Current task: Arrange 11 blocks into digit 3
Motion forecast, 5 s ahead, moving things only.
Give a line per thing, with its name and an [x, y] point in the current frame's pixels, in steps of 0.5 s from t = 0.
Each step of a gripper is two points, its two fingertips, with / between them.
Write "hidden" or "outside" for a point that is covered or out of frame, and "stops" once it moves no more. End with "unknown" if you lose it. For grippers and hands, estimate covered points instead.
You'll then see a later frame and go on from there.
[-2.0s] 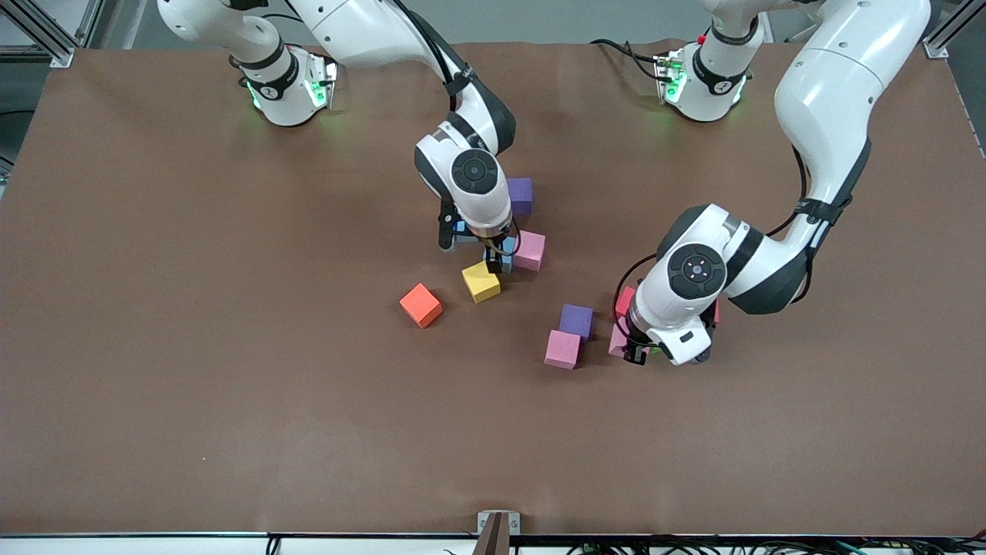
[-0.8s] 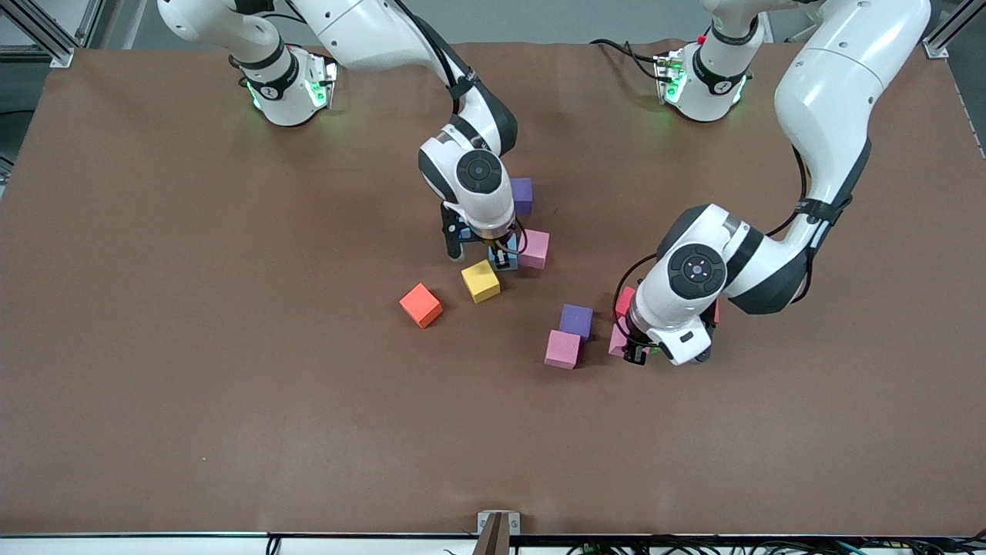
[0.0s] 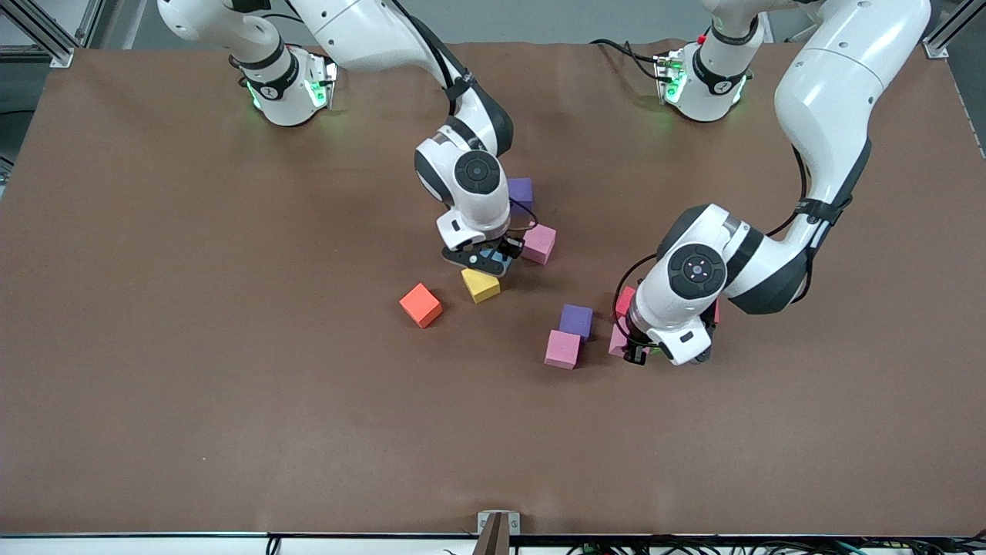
robot's right gripper: [482, 250]/[504, 257] [453, 266]/[476, 265] [453, 261]/[476, 259] [455, 256]/[478, 255] [449, 251]/[472, 250] [449, 254]/[472, 253] [448, 255]/[472, 253] [449, 254]/[472, 252] stops

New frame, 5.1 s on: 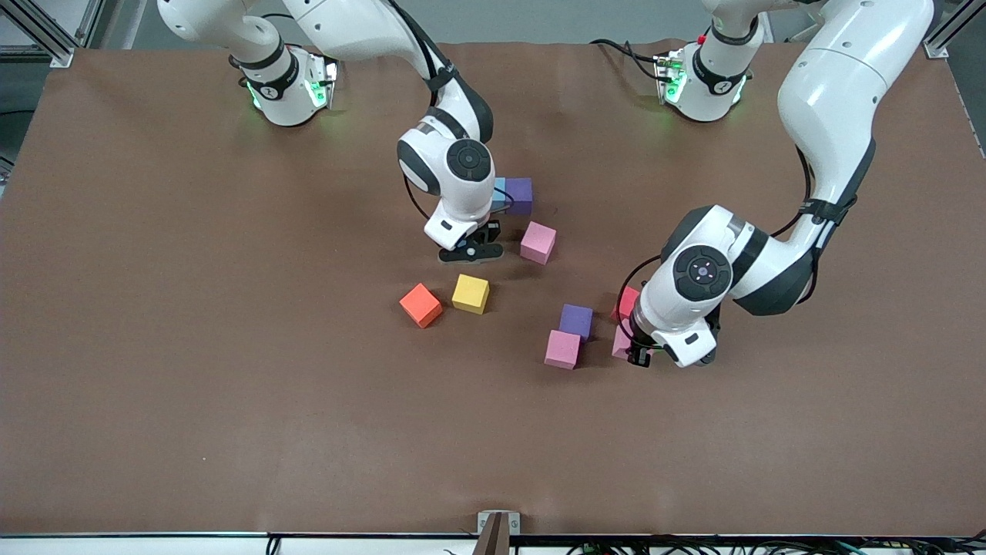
pink block: [629, 339] [627, 338] [617, 334] [612, 330] [592, 312] [566, 283] [526, 251] [509, 240] [499, 238] stops
robot's left gripper: [631, 352]/[635, 329] [628, 349]/[631, 326] [618, 344]/[622, 321] [614, 341]/[616, 318] [599, 329]/[600, 305] [566, 292]/[565, 270] [521, 254]/[519, 233] [511, 247]/[509, 227] [500, 245]/[499, 225] [497, 246]/[496, 226] [490, 247]/[489, 228]
robot's right gripper: [453, 248]/[477, 246] [454, 247]/[477, 245] [454, 247]/[477, 244] [447, 248]/[479, 244] [440, 243]/[480, 240] [394, 260]/[438, 263] [400, 280]/[443, 289] [422, 297]/[462, 310] [405, 306]/[446, 318] [357, 328]/[399, 340] [345, 326]/[386, 340]

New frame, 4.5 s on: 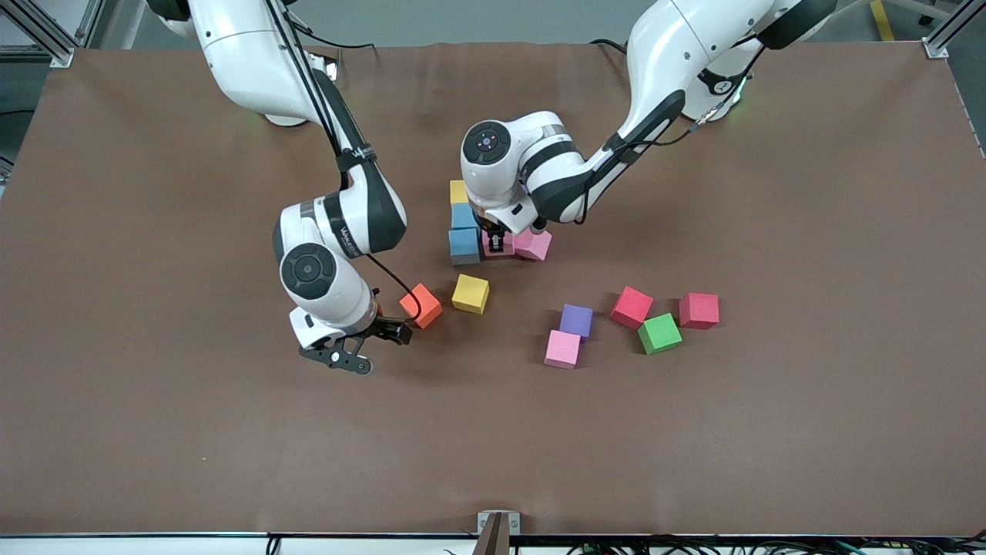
orange block: [421, 305] [421, 305] [421, 305] [421, 305] [421, 305] [421, 305] [421, 305] [421, 305] [421, 305] [422, 308] [437, 325]
robot's left gripper: [497, 246]/[496, 226] [490, 247]/[489, 228] [494, 256]/[494, 237] [492, 253]/[491, 234] [492, 253]/[491, 234] [491, 261]/[490, 230] [492, 258]/[491, 220] [535, 275]/[533, 234] [607, 314]/[610, 270] [616, 317]/[626, 277] [622, 324]/[635, 286]
robot's right gripper: [357, 328]/[399, 340] [345, 326]/[386, 340] [326, 328]/[367, 344] [329, 334]/[370, 350] [338, 337]/[377, 355] [363, 326]/[400, 347] [381, 318]/[418, 339] [386, 313]/[421, 335] [398, 299]/[428, 323] [406, 305]/[425, 321] [420, 328]/[444, 334]

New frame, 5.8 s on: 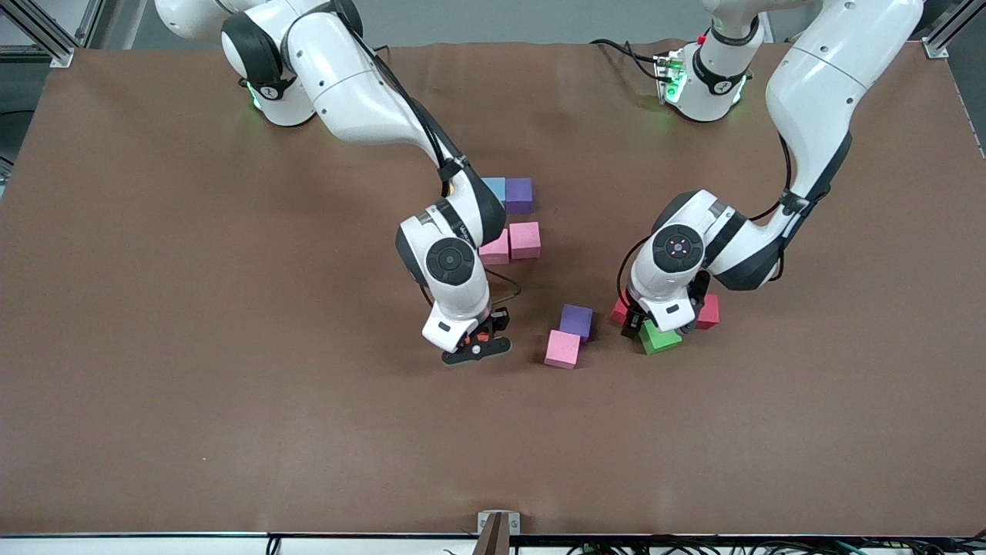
orange block: [479, 330] [486, 325] [495, 320] [500, 318] [496, 319] [488, 316] [488, 314] [489, 311] [480, 317] [463, 326] [463, 320]
red block: [630, 310] [630, 310] [630, 312] [630, 313] [630, 315] [630, 315] [630, 315] [630, 315] [630, 318] [620, 320] [604, 315]
robot's left gripper: [628, 327]/[641, 290] [627, 327]/[640, 291] [625, 327]/[637, 292] [629, 325]/[637, 302] [629, 325]/[637, 302] [629, 325]/[637, 303] [629, 325]/[637, 303] [629, 325]/[637, 304] [630, 329]/[637, 307] [620, 333]/[626, 310] [605, 326]/[611, 302]
robot's right gripper: [466, 341]/[490, 335] [470, 334]/[494, 328] [487, 331]/[511, 324] [490, 327]/[515, 322] [485, 327]/[508, 320] [476, 324]/[499, 318] [473, 320]/[496, 313] [476, 314]/[499, 307] [470, 319]/[493, 311] [450, 332]/[474, 325] [447, 322]/[471, 316]

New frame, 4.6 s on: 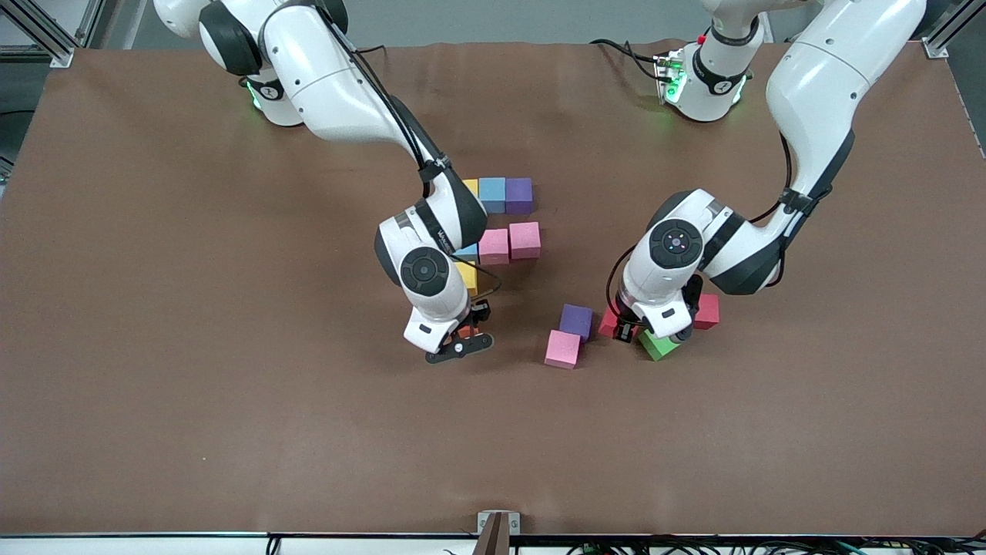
orange block: [461, 327] [464, 319] [465, 318] [465, 318] [465, 318] [468, 313] [468, 310] [468, 310] [462, 307] stops
red block: [618, 321] [602, 315] [604, 316] [604, 316] [604, 318] [594, 308] [590, 303] [590, 302] [590, 302] [550, 301] [509, 301]
robot's left gripper: [619, 333]/[625, 311] [602, 324]/[608, 300] [604, 327]/[609, 303] [605, 328]/[610, 303] [605, 329]/[609, 304] [598, 320]/[600, 295] [594, 313]/[594, 287] [594, 314]/[593, 288] [594, 314]/[593, 288] [567, 312]/[567, 287] [510, 312]/[509, 289]
robot's right gripper: [450, 331]/[473, 324] [448, 320]/[471, 315] [448, 319]/[472, 314] [449, 319]/[473, 315] [450, 319]/[474, 314] [452, 315]/[476, 311] [451, 310]/[475, 306] [450, 310]/[477, 306] [437, 315]/[478, 310] [358, 318]/[407, 313] [222, 323]/[271, 328]

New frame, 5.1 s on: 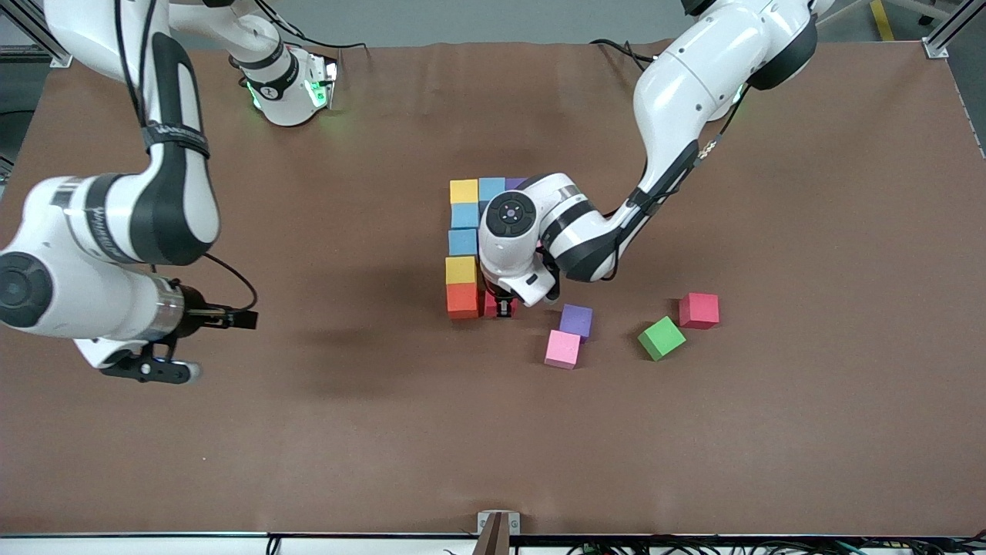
robot's left gripper: [502, 310]/[502, 287] [496, 308]/[496, 286] [496, 309]/[495, 287] [495, 322]/[493, 284] [515, 331]/[512, 290] [551, 349]/[550, 306] [540, 347]/[542, 305] [549, 361]/[551, 321] [550, 360]/[554, 320] [560, 365]/[565, 325] [566, 372]/[574, 332]
robot's right gripper: [202, 316]/[252, 322] [168, 306]/[221, 314] [163, 299]/[216, 305] [128, 267]/[185, 272] [108, 256]/[168, 260] [81, 249]/[142, 253] [49, 238]/[115, 242] [27, 233]/[96, 237] [43, 231]/[111, 233] [54, 207]/[120, 209] [56, 167]/[122, 168]

